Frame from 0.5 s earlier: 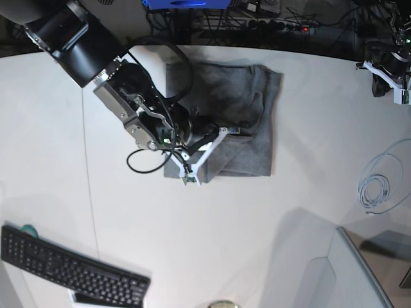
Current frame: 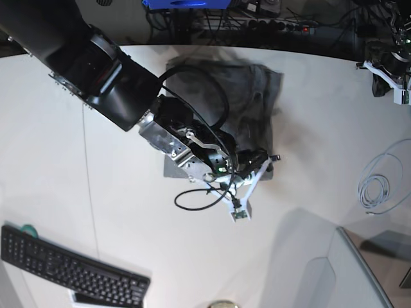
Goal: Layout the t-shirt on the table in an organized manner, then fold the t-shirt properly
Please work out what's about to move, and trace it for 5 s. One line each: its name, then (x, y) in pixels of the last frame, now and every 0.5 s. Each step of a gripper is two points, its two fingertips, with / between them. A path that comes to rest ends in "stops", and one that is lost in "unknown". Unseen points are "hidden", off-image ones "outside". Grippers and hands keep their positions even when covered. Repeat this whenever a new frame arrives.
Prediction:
gray t-shirt: (220, 120) (220, 121) (220, 121) (220, 122) (220, 122) (220, 122) (220, 122) (217, 122) (212, 123) (208, 123) (194, 120)
robot's left gripper: (377, 94)/(377, 94) (388, 97)/(387, 97) (387, 98)/(386, 98) (381, 103)/(381, 103) (339, 117)/(338, 116) (339, 121)/(309, 118) (286, 131)/(257, 122) (264, 132)/(237, 125) (253, 133)/(250, 131) (232, 152)/(231, 149) (189, 153)/(189, 150)
robot's right gripper: (246, 182)/(246, 182) (261, 109)/(261, 109) (249, 97)/(248, 97) (269, 99)/(269, 99) (191, 167)/(191, 167) (112, 150)/(111, 150) (113, 144)/(113, 144) (112, 142)/(112, 142) (111, 143)/(110, 143) (83, 144)/(83, 144) (48, 128)/(48, 128)

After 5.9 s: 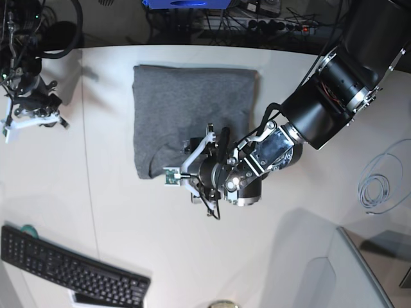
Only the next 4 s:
robot's left gripper: (190, 175)/(190, 152) (213, 233)/(205, 212) (244, 187)/(244, 187) (236, 179)/(236, 179) (231, 93)/(231, 92) (245, 101)/(245, 101) (293, 22)/(293, 22) outside outside
robot's right gripper: (49, 128)/(49, 127) (81, 132)/(81, 132) (107, 137)/(107, 137) (111, 130)/(111, 130) (169, 100)/(169, 100) (165, 95)/(165, 95) (106, 3)/(106, 3) outside outside

